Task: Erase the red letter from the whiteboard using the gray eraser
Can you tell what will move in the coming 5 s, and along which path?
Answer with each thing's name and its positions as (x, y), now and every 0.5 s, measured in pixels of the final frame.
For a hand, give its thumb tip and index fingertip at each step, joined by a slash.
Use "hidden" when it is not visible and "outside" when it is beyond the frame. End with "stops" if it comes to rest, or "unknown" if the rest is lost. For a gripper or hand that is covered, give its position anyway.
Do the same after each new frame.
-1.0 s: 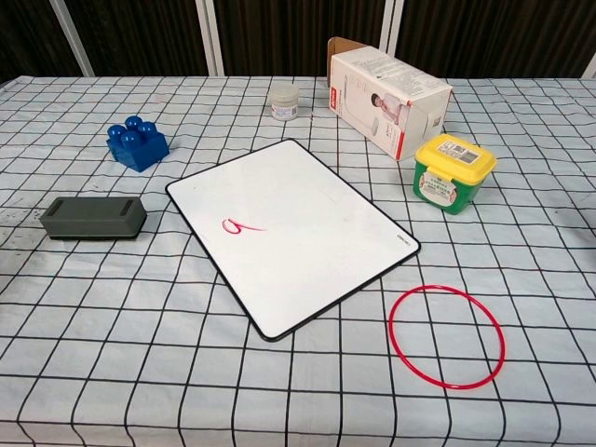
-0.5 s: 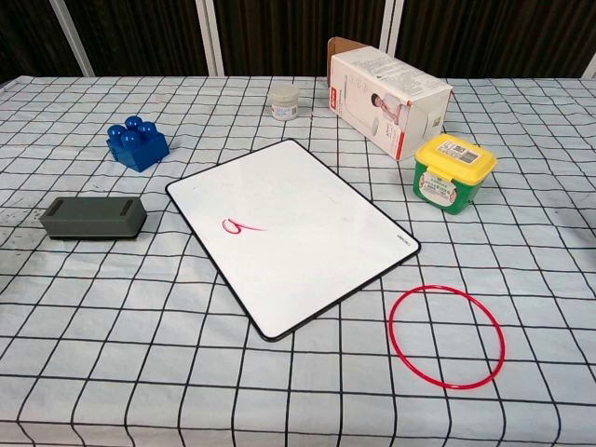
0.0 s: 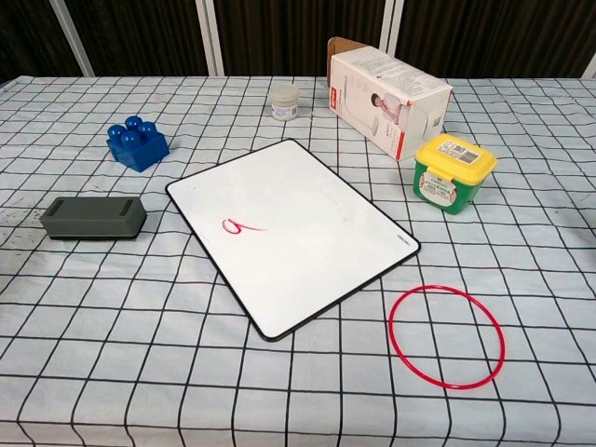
gray eraser: (94, 218) (94, 218) (94, 218) (94, 218) (94, 218) (94, 218) (94, 219) (96, 205) (134, 175) (200, 170) (237, 195)
left robot hand: outside outside (0, 172)/(12, 124) (29, 216)/(63, 170) (53, 223)/(86, 181) (75, 234)/(105, 196) (81, 237)/(105, 201) (82, 221)/(107, 187) (118, 191)/(143, 157) (180, 186)/(208, 152) (214, 209)/(245, 177)

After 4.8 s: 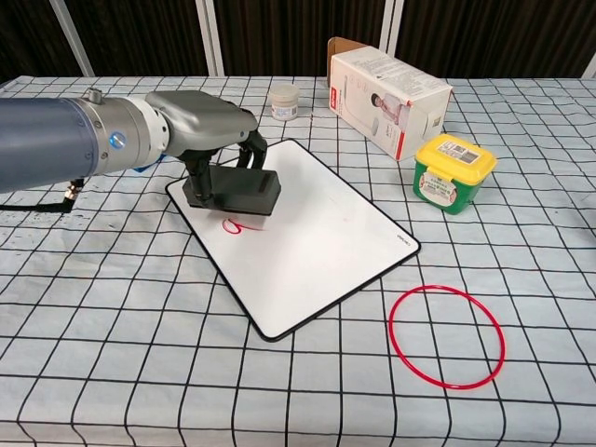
gray eraser: (232, 190) (244, 203) (247, 208) (225, 218) (236, 213) (248, 199) (195, 168) (100, 159) (23, 176) (24, 192) (39, 202)
left robot hand: (210, 203)/(240, 171) (222, 217)/(251, 184) (227, 223)/(255, 188) (205, 234)/(236, 197) (215, 228)/(245, 194) (230, 216)/(255, 182) (179, 185)/(203, 150) (83, 178)/(110, 139) (13, 196)/(31, 156) (7, 210)/(35, 173) (17, 226)/(58, 176)

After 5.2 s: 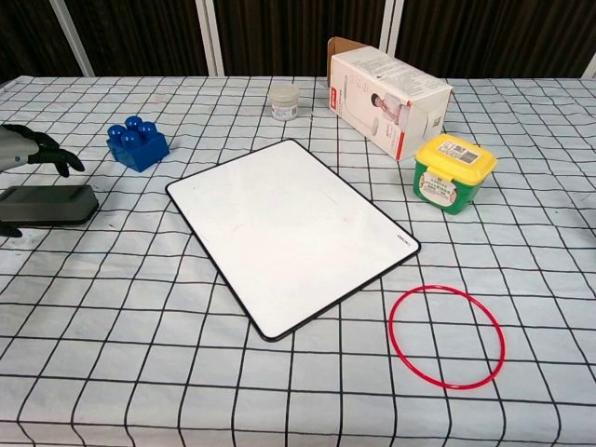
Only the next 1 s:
left robot hand: (21, 234)/(66, 176) (0, 163)/(48, 112) outside

